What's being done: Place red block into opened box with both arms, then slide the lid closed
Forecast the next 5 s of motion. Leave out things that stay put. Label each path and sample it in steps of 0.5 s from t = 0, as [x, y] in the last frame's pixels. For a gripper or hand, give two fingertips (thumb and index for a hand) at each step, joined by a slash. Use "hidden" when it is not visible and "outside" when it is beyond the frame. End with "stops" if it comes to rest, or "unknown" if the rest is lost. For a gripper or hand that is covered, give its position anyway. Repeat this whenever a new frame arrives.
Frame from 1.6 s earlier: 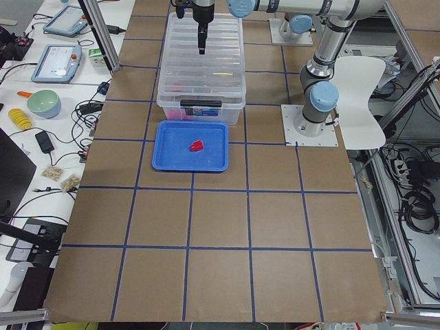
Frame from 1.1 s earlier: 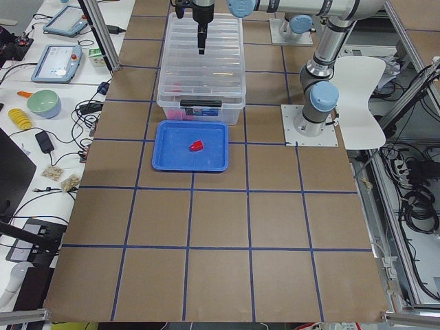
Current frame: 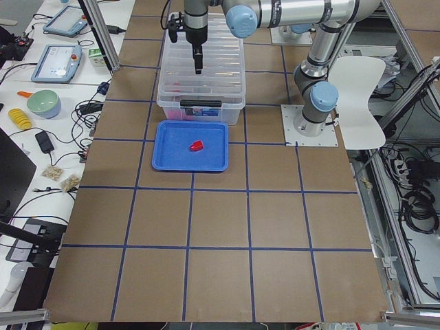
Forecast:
red block: [197, 146] [197, 146] [197, 146] [197, 146] [197, 146] [197, 146] [197, 146] [194, 145] [191, 144] [187, 130] [182, 103]
clear ribbed plastic lid: [203, 54] [203, 54] [203, 54] [203, 54] [203, 54] [203, 54] [203, 54] [203, 50] [203, 45] [204, 40] [204, 35]
human hand: outside outside [2, 10]/[3, 6] [25, 15]/[27, 18] [24, 24]/[28, 25] stops
robot's left gripper: [199, 75]/[197, 60] [191, 112]/[186, 96] [195, 140]/[188, 123] [199, 149]/[192, 133] [201, 151]/[193, 135] [201, 153]/[194, 137] [203, 153]/[195, 138] [202, 151]/[196, 141] [197, 148]/[194, 142] [190, 140]/[187, 134] [185, 111]/[183, 104]
robot's right gripper: outside [211, 5]/outside [207, 14]/[207, 5] [208, 20]/[209, 11] [208, 20]/[209, 11] [207, 20]/[207, 12] [206, 19]/[207, 10] [206, 16]/[206, 8] [204, 11]/[205, 3] [204, 7]/outside [204, 2]/outside

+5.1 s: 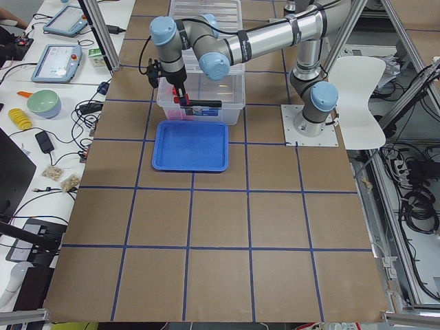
red block: [181, 99] [191, 86] [197, 88] [202, 92] [206, 97] hidden hidden hidden hidden hidden hidden
robot's left gripper: [185, 105]/[183, 99] [193, 91]/[193, 86] [200, 92]/[201, 87] [206, 98]/[206, 93] [208, 102]/[209, 97] [209, 105]/[210, 99] [209, 107]/[210, 102] [207, 108]/[207, 98] [199, 91]/[200, 77] [207, 64]/[208, 49] [209, 58]/[211, 44]
robot's right gripper: [204, 2]/outside [205, 1]/outside [205, 0]/outside outside outside outside outside outside outside outside outside

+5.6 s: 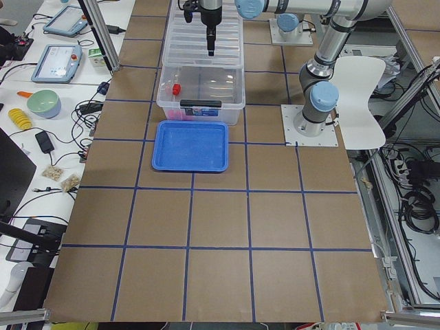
clear ribbed plastic lid: [204, 27] [204, 29] [204, 32] [204, 37] [204, 43] [203, 47] [203, 49] [203, 52] stops
human hand: [24, 25]/[28, 26] [28, 20]/[33, 18] [26, 24]/[30, 23] [24, 25]/[28, 26] [24, 25]/[28, 26] [24, 25]/[28, 26] [24, 25]/[28, 26] [24, 25]/[28, 26] outside outside outside
robot's right gripper: outside outside [212, 3]/outside [210, 8]/[210, 0] [210, 12]/[210, 4] [209, 15]/[210, 7] [209, 16]/[210, 8] [209, 17]/[210, 10] [209, 15]/[210, 8] [210, 3]/outside outside

